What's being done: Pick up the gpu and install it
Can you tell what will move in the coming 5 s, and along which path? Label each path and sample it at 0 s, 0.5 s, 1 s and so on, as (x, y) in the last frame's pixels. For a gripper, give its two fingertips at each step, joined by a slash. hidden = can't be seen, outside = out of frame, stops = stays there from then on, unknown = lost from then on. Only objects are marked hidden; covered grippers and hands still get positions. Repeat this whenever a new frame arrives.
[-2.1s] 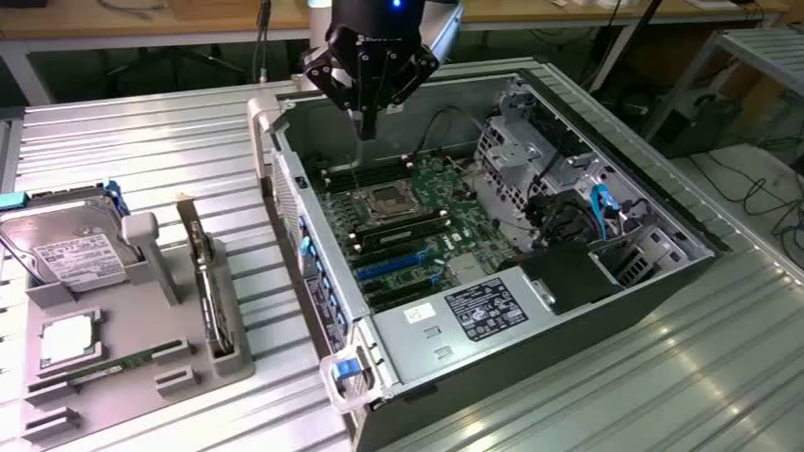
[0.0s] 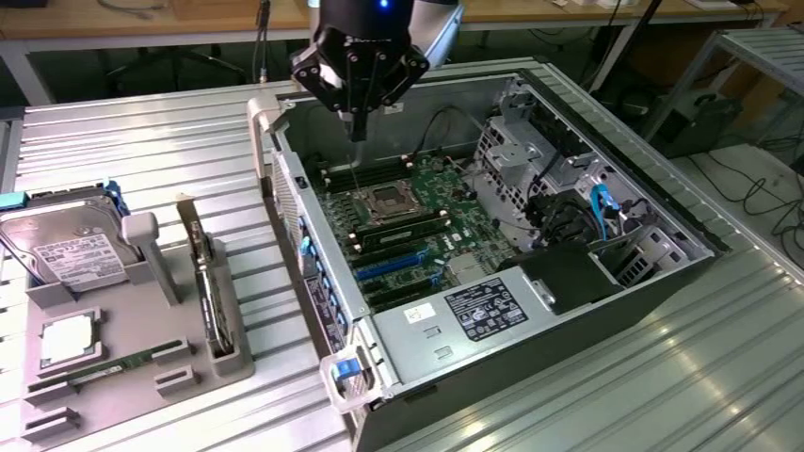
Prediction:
gripper: (358, 137)/(357, 137) (355, 137)/(355, 137) (353, 138)/(352, 138) (351, 138)/(350, 138) (348, 140)/(347, 140) (346, 143)/(345, 143) (341, 145)/(340, 145) (336, 147)/(336, 147) (333, 148)/(332, 148) (328, 150)/(327, 150) (323, 151)/(323, 152)

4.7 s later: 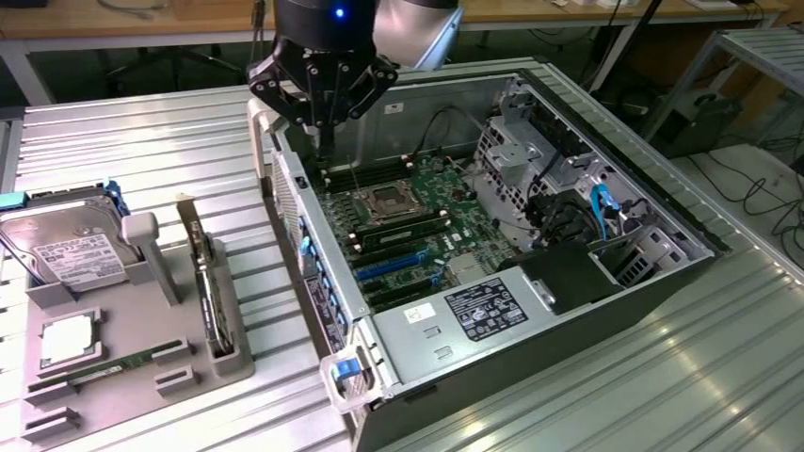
gripper: (326, 151)/(325, 151) (322, 152)/(321, 152) (317, 154)/(316, 154) (312, 155)/(311, 155) (307, 157)/(307, 157) (299, 159)/(298, 160) (258, 173)/(257, 173) (252, 175)/(252, 175) (246, 177)/(245, 177) (238, 180)/(238, 180) (233, 182)/(232, 182)

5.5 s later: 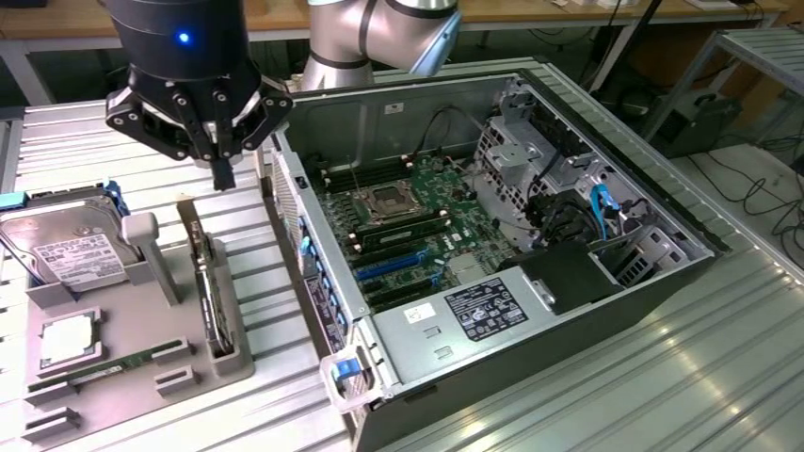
gripper: (227, 184)/(226, 184) (220, 187)/(219, 187) (213, 189)/(213, 189) (206, 192)/(205, 192) (200, 194)/(199, 195) (193, 197)/(192, 197) (186, 199)/(185, 199) (177, 201)/(176, 201) (168, 203)/(167, 203) stops

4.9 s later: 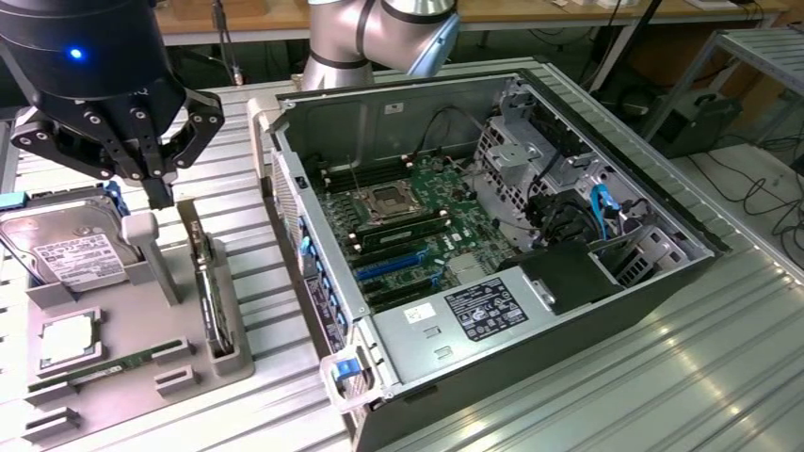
gripper: (165, 202)/(165, 203) (165, 202)/(165, 203) (168, 202)/(161, 203) (184, 199)/(145, 206) (198, 194)/(128, 206) (200, 194)/(127, 207) (203, 196)/(131, 210) (207, 199)/(137, 212) (209, 206)/(140, 219) stops

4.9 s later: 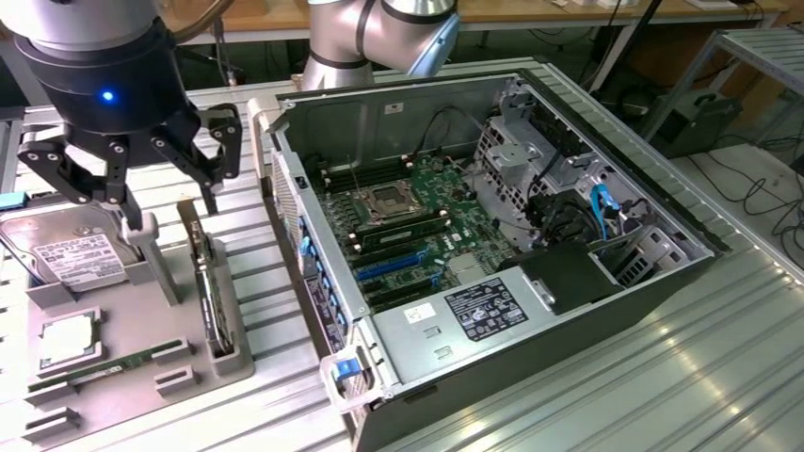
gripper: (210, 209)/(142, 222) (211, 211)/(143, 225) (211, 213)/(144, 226) (211, 215)/(145, 228) (212, 216)/(146, 230) (212, 218)/(146, 231) (213, 220)/(147, 233) (213, 221)/(148, 235) stops

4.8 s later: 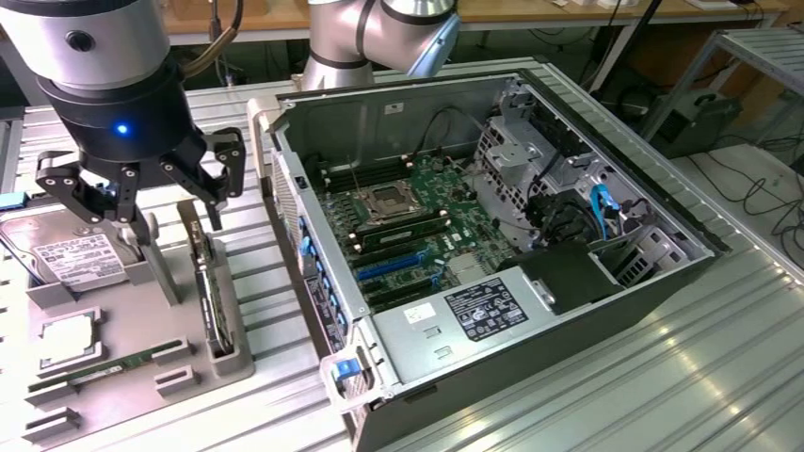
gripper: (215, 225)/(150, 239) (215, 228)/(151, 241) (216, 231)/(152, 244) (217, 233)/(153, 246) (217, 235)/(154, 249) (218, 237)/(155, 250) (218, 238)/(155, 252) (219, 240)/(156, 254) stops

